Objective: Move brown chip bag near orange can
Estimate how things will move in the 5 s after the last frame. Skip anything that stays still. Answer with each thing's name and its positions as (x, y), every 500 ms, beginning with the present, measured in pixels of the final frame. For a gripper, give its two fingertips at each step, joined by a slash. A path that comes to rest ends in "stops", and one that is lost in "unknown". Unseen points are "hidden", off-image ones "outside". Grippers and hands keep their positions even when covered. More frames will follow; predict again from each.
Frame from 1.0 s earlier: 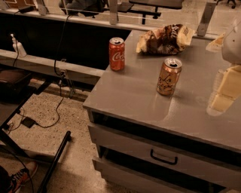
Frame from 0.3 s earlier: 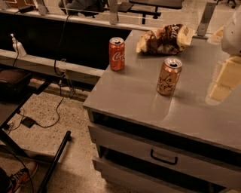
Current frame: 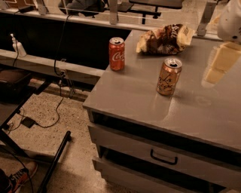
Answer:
brown chip bag: (165, 40) (165, 40) (165, 40) (165, 40) (165, 40) (165, 40) (165, 40) (162, 41) (161, 41) (170, 41) (177, 41)
robot gripper: (206, 85)/(209, 26) (198, 62)/(203, 10) (191, 51)/(198, 4) (186, 48)/(193, 5) (183, 52)/(190, 14) (180, 55)/(187, 23) (177, 52)/(181, 34) (176, 48)/(178, 40) (178, 43)/(178, 38) (188, 38)/(187, 34) (195, 36)/(194, 32)

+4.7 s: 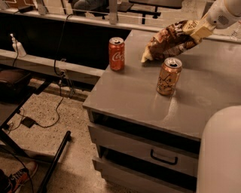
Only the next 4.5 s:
brown chip bag: (174, 41) (179, 41) (183, 42) (187, 44) (186, 48) (185, 52) (186, 56) (188, 62) (191, 70) (191, 70)
robot gripper: (191, 36)/(191, 32) (197, 36)/(196, 32) (202, 36)/(201, 32) (206, 38)/(205, 34) (206, 44)/(205, 40) (206, 50)/(205, 46) (207, 55)/(206, 51) (207, 60)/(207, 54) (203, 65)/(207, 52) (211, 72)/(221, 38)

